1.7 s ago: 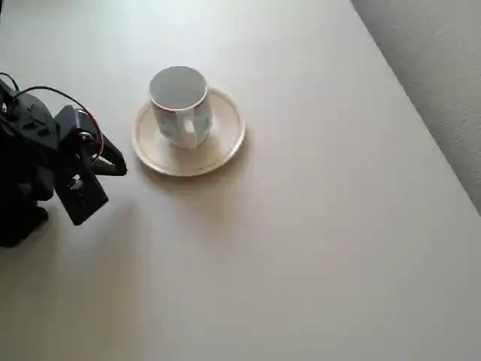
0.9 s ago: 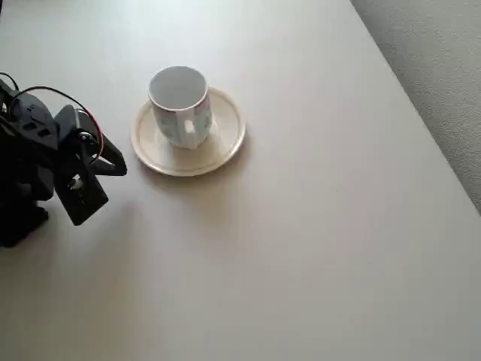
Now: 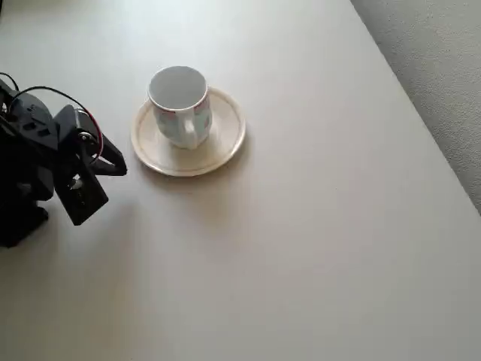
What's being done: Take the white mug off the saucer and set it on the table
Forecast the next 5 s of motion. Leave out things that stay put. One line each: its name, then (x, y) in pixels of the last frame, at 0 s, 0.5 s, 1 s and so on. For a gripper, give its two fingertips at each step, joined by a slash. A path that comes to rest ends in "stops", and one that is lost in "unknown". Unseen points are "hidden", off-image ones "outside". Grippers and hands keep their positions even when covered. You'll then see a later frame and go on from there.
white patterned mug: (180, 107) (180, 107) (180, 107) (180, 107) (180, 107) (180, 107) (180, 107) (180, 110) (175, 99) (187, 123) (196, 193)
black robot gripper: (124, 174)/(126, 170) (127, 175)/(130, 170) (124, 166)/(131, 157) (118, 128)/(140, 107) (142, 112)/(170, 92) (154, 124)/(178, 105) (159, 129)/(178, 112) (162, 127)/(172, 117) (156, 115)/(162, 108) (163, 139)/(170, 132) (174, 202)/(181, 196)

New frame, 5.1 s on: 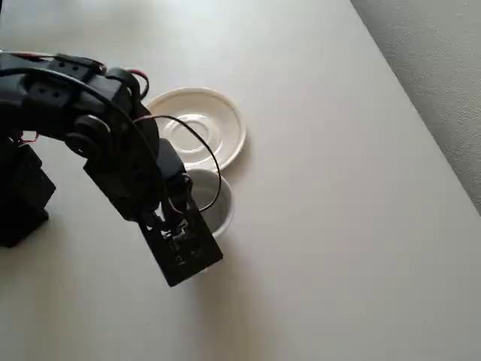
black robot gripper: (177, 216)/(183, 210) (176, 219)/(184, 211) (168, 214)/(199, 199) (110, 120)/(132, 90) (113, 146)/(115, 141) (122, 171)/(123, 166) stops

